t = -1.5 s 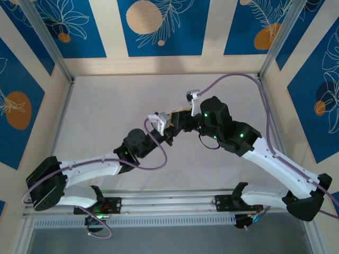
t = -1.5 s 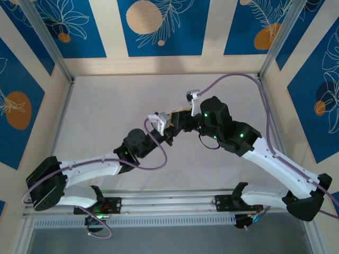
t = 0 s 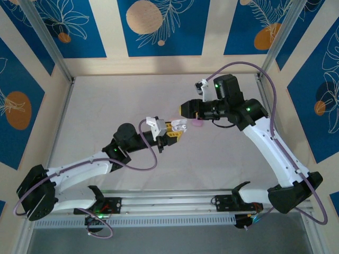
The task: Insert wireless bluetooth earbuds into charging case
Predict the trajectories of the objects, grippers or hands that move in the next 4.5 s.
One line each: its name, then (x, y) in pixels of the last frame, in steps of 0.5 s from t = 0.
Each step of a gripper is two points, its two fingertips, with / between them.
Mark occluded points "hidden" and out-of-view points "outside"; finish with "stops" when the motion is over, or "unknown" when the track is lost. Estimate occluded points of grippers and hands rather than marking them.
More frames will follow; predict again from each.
white earbud charging case: (179, 125) (179, 125) (179, 125) (178, 125) (179, 126) (180, 134) (178, 141) (177, 144) stops
robot's left gripper: (180, 126)/(182, 130) (180, 126)/(182, 129) (180, 125)/(181, 128) (179, 123)/(180, 126) (179, 125)/(181, 127) (182, 135)/(184, 136) (179, 141)/(182, 141) (171, 144)/(179, 144) (124, 121)/(143, 123) (97, 132)/(117, 133)
robot's right gripper: (184, 106)/(192, 107) (183, 110)/(191, 111) (183, 111)/(191, 111) (185, 113)/(192, 113) (210, 108)/(218, 111) (215, 111)/(222, 116) (215, 113)/(222, 118) (217, 114)/(226, 121) (222, 129)/(236, 131) (217, 120)/(231, 119)

